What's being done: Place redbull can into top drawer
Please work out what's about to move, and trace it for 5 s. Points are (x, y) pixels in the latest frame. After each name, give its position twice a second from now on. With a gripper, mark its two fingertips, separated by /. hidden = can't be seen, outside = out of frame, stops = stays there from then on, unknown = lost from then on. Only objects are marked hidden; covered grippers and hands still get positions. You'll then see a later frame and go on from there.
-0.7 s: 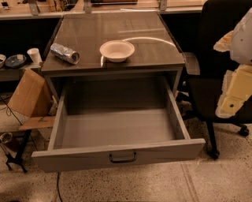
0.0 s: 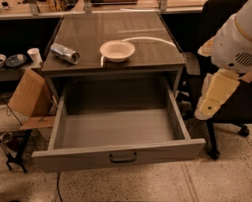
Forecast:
robot gripper: (200, 116)/(199, 52) (144, 118)/(157, 57) (122, 116)/(143, 56) (119, 112)/(143, 54) (105, 94)/(128, 44) (80, 73)/(103, 34) (48, 62)/(71, 30) (41, 60)/(64, 30) (33, 58)/(57, 30) (36, 62)/(62, 36) (38, 67)/(66, 43)

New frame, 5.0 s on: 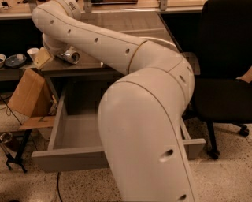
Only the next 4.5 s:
silver redbull can: (65, 54) (60, 55) (62, 52) (67, 52) (72, 60) (78, 68) (83, 91) (88, 117) (90, 124) (92, 125)
robot gripper: (38, 67)/(66, 43) (44, 67)/(68, 49) (54, 63)/(72, 50) (64, 62)/(77, 51) (70, 70)/(81, 58) (77, 79)/(85, 66) (84, 101)/(90, 88) (90, 125)/(94, 113) (91, 132)/(95, 121) (92, 133)/(97, 122)

